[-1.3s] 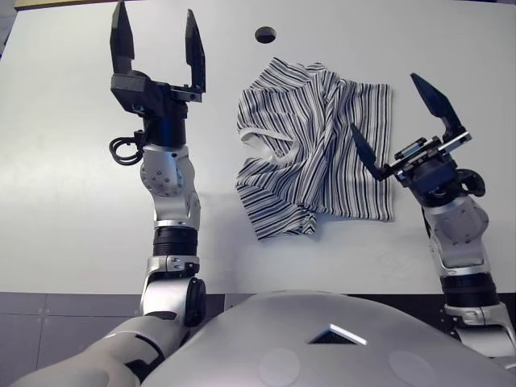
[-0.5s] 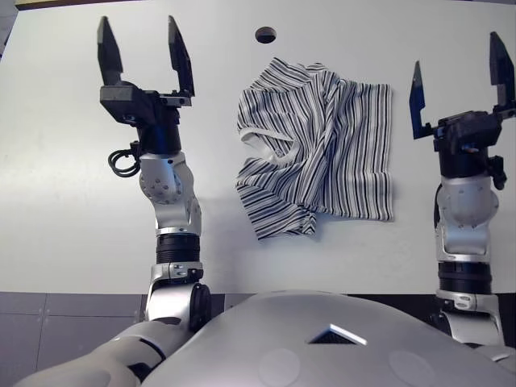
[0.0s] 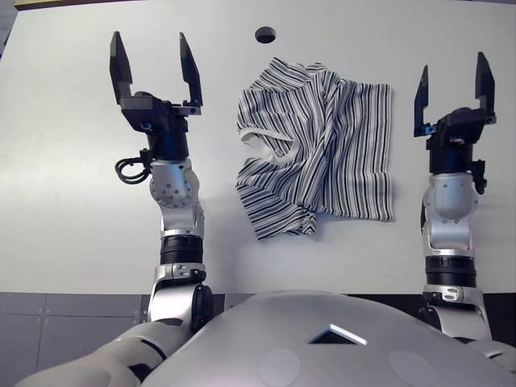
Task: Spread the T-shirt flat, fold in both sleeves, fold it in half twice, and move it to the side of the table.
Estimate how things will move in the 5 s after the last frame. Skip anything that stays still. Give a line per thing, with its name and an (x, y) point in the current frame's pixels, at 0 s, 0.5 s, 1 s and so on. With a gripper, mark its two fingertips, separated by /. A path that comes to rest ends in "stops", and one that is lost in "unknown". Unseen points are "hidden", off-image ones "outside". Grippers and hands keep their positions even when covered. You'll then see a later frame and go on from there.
black and white striped T-shirt: (313, 148) (317, 144) (321, 140) (326, 135) (334, 124) (334, 124) (321, 139) (318, 142) (341, 154) (347, 156) (347, 156)
left gripper: (117, 31)/(181, 32) (119, 21)/(185, 26) (122, 10)/(188, 19) (124, 0)/(192, 12) (201, 41)/(229, 68) (239, 88)/(244, 123) (216, 142)/(227, 175) (181, 93)/(220, 138) (151, 59)/(195, 102) (168, 114)/(198, 151) (222, 177)/(226, 204)
right gripper: (427, 65)/(481, 52) (411, 88)/(450, 65) (395, 110)/(419, 79) (379, 133)/(388, 93) (400, 97)/(415, 65) (380, 115)/(392, 88) (297, 213)/(294, 187) (315, 232)/(314, 207) (383, 235)/(382, 210) (385, 194)/(397, 161) outside

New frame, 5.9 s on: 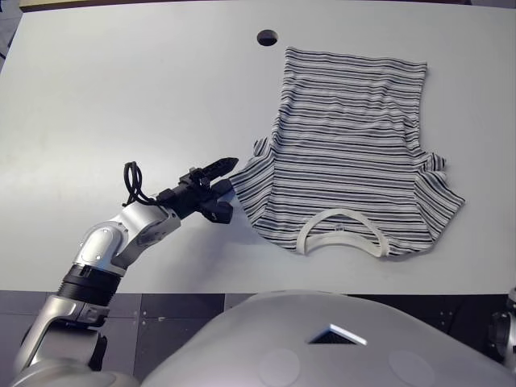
left gripper: (238, 160)/(237, 181) (236, 170)/(236, 177) (241, 168)/(239, 173) (267, 167)/(265, 171) (280, 162)/(281, 172) (289, 155)/(292, 173) (276, 127)/(288, 150) (263, 114)/(279, 137) (260, 114)/(277, 137) (254, 114)/(272, 136) (255, 119)/(272, 141)
right gripper: outside outside outside outside outside (443, 239)/(452, 211) (447, 213)/(454, 184) (451, 203)/(457, 180) (454, 198)/(455, 190) (455, 170)/(454, 164) (394, 177)/(392, 171)

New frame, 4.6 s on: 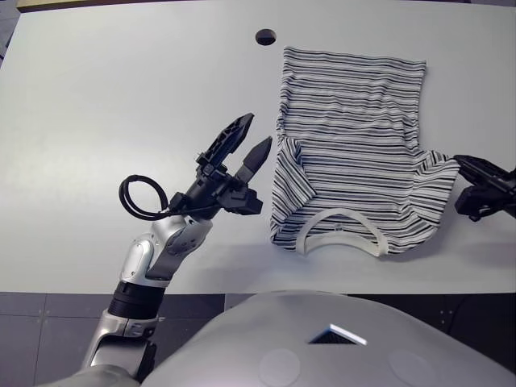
black and white striped T-shirt: (354, 153) (348, 151) (347, 151) (347, 151) (337, 151) (325, 151) (313, 152) (313, 152) (312, 152) (311, 156) (297, 147)
left gripper: (253, 114)/(271, 136) (256, 120)/(272, 142) (254, 103)/(267, 127) (313, 98)/(307, 123) (284, 119)/(281, 145) (229, 145)/(236, 173) (174, 170)/(191, 200) (230, 209)/(229, 237) (264, 218)/(258, 240) (260, 232)/(257, 241) (249, 189)/(249, 194)
right gripper: (455, 163)/(454, 156) (379, 180)/(377, 175) (366, 184)/(366, 168) (348, 152)/(361, 116) (360, 156)/(375, 118) (382, 171)/(395, 137) (403, 187)/(415, 156) (390, 221)/(383, 194) (381, 227)/(371, 208) (373, 231)/(368, 223) (361, 189)/(360, 182)

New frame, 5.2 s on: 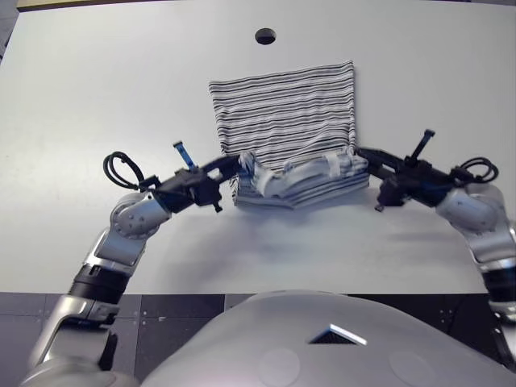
black and white striped T-shirt: (289, 139) (290, 113) (289, 109) (289, 108) (280, 130) (265, 165) (247, 190) (238, 190) (282, 157) (298, 146) (296, 148)
left gripper: (245, 157)/(246, 163) (231, 96)/(234, 100) (217, 81)/(220, 84) (205, 64)/(227, 79) (165, 60)/(199, 75) (107, 64)/(147, 70) (74, 67)/(118, 69) (81, 68)/(125, 71) (97, 68)/(139, 72) (146, 105)/(172, 119) (218, 165)/(218, 198)
right gripper: (355, 158)/(355, 150) (358, 62)/(362, 57) (335, 48)/(338, 44) (332, 60)/(348, 34) (311, 110)/(326, 78) (280, 185)/(283, 158) (258, 224)/(252, 196) (262, 198)/(254, 164) (309, 137)/(315, 106) (339, 156)/(346, 127) (357, 227)/(356, 202)

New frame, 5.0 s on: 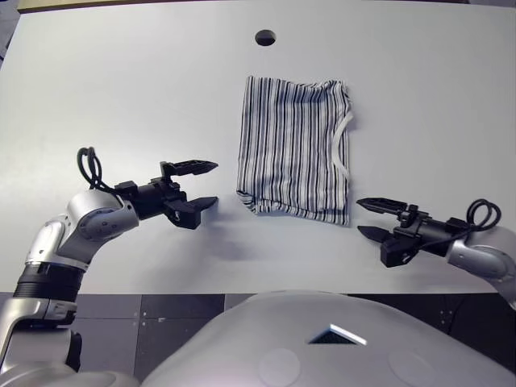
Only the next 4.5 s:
black and white striped T-shirt: (296, 148) (296, 148) (297, 148) (293, 150) (289, 156) (291, 141) (293, 131) (294, 122) (359, 124) (468, 133)
left gripper: (218, 165)/(218, 198) (241, 172)/(237, 197) (264, 179)/(256, 196) (255, 195)/(253, 200) (247, 178)/(248, 185) (244, 131)/(246, 135) (207, 95)/(230, 104) (170, 92)/(203, 93) (147, 91)/(186, 86) (135, 79)/(180, 74)
right gripper: (357, 227)/(356, 202) (342, 217)/(339, 200) (327, 208)/(321, 198) (333, 200)/(330, 194) (343, 178)/(342, 170) (325, 112)/(328, 106) (319, 80)/(339, 56) (300, 100)/(320, 66) (354, 89)/(368, 70) (461, 35)/(474, 42)

